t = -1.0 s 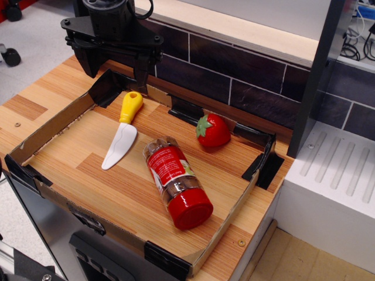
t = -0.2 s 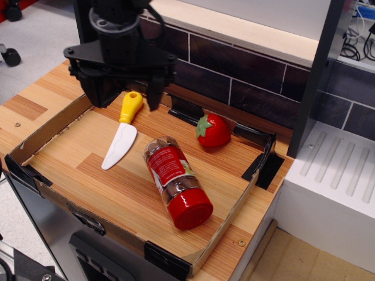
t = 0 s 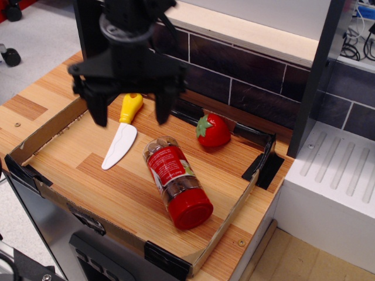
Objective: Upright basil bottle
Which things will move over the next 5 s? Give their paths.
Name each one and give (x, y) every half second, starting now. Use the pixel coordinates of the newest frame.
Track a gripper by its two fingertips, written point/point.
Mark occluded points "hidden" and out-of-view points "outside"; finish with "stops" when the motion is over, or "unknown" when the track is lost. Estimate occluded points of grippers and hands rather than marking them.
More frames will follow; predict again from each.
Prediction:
basil bottle with red cap: (178, 183) (178, 183) (178, 183) (177, 183) (173, 184) (172, 182) (169, 179) (169, 172) (165, 168) (160, 163) (156, 159)
black robot gripper: (101, 126)/(162, 124) (141, 188)/(199, 176) (164, 222)/(221, 208) (166, 233)/(221, 218) (166, 241)/(219, 225) (163, 237)/(215, 222) (159, 225)/(212, 211) (152, 193)/(209, 178) (146, 179)/(205, 160) (134, 136)/(194, 115) (119, 86)/(180, 61)

